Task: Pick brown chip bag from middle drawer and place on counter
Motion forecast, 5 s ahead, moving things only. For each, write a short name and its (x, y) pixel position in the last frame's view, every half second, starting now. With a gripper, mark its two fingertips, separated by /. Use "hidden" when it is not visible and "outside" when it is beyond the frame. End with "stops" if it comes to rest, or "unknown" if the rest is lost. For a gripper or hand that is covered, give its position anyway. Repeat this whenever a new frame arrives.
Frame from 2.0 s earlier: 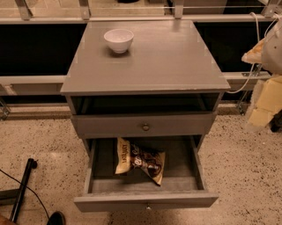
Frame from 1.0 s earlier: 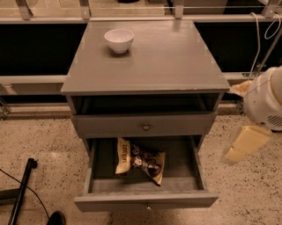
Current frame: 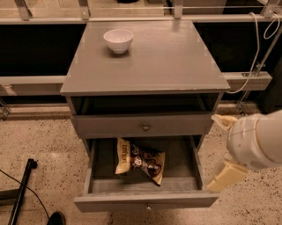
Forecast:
robot gripper with tan fingers: (212, 117)/(207, 189) (212, 115)/(198, 187) (200, 123)/(184, 190) (185, 132)/(169, 192) (176, 137)/(157, 188) (179, 138)/(160, 188) (165, 136)/(149, 183) (156, 138)/(142, 181) (152, 139)/(138, 181) (148, 142)/(135, 180) (146, 147)/(133, 180)

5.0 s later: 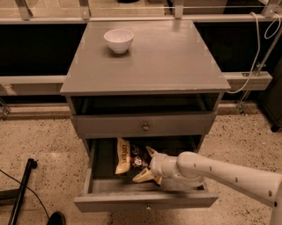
brown chip bag: (140, 160) (139, 160) (136, 161) (134, 160) (134, 156) (140, 146) (142, 143) (153, 121) (167, 87) (174, 63) (181, 40)
robot gripper with tan fingers: (146, 147)/(133, 180) (143, 152)/(134, 172) (139, 154)/(134, 165) (138, 152)/(135, 161) (140, 147)/(138, 158) (146, 134)/(146, 147) (149, 130)/(149, 143) (157, 108)/(159, 122) (170, 70)/(171, 85) (174, 45)/(175, 59) (179, 20)/(178, 33)

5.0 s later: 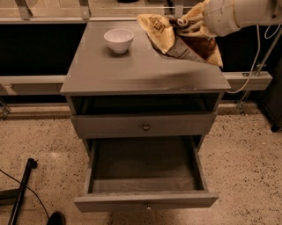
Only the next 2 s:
brown chip bag: (181, 40) (189, 47) (190, 58) (187, 65) (187, 65)
robot gripper with tan fingers: (179, 20)/(178, 33) (189, 27)/(188, 40) (192, 33)/(191, 52) (195, 18)/(195, 68) (199, 12)/(198, 74)

